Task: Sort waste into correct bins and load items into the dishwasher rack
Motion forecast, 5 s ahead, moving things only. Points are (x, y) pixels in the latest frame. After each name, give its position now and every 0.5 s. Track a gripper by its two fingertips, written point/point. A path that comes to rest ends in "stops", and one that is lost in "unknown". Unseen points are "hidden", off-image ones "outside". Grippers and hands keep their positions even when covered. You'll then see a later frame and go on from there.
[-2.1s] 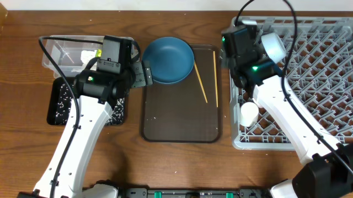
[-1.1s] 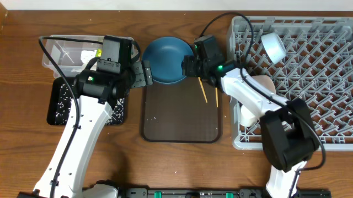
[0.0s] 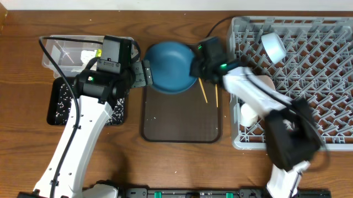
blue plate: (171, 67) (281, 36) (310, 43) (326, 56) (338, 65) hidden hidden hidden (325, 66) stops
robot's right gripper: (197, 65)/(197, 65) (324, 43)/(324, 43) outside outside outside (328, 47)/(352, 30) (316, 30)/(350, 15) (281, 26)/(317, 19) (213, 42)/(234, 38) (187, 70)/(201, 66) (195, 76)/(203, 74)

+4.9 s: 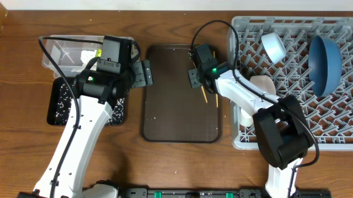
wooden chopstick: (199, 76) (201, 79) (203, 83) (226, 74) (284, 71) (296, 76) (283, 85) (280, 87) stops
robot's right gripper: (194, 76)/(203, 74) (198, 83)/(203, 81) (206, 89)/(206, 89) (223, 60)/(223, 60) (288, 70)/(288, 70) (297, 80)/(297, 80) (281, 80)/(296, 80) (222, 59)/(235, 56) (207, 74)/(219, 72) (207, 74)/(218, 72) (211, 76)/(213, 75)

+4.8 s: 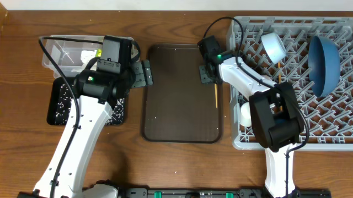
wooden chopstick: (215, 80) (216, 72) (230, 67) (283, 79) (291, 94) (292, 102) (292, 109) stops
robot's right gripper: (207, 76)/(217, 75) (211, 78)/(211, 78) (240, 49)/(240, 49) (287, 74)/(287, 74) (289, 88)/(289, 88) (287, 88)/(308, 90) (281, 84)/(302, 86) (253, 68)/(282, 66) (257, 76)/(295, 66) (289, 67)/(336, 61) (264, 96)/(300, 90)

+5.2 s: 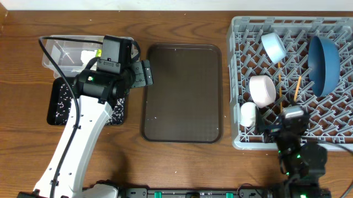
robot's left gripper: (119, 76)/(145, 72) (119, 76)/(145, 72) (119, 76)/(145, 72) (119, 76)/(145, 72) (109, 70)/(136, 67) (101, 110)/(126, 107) (98, 115)/(122, 112) stops
robot's right gripper: (255, 107)/(288, 101) (251, 115)/(282, 108) stops

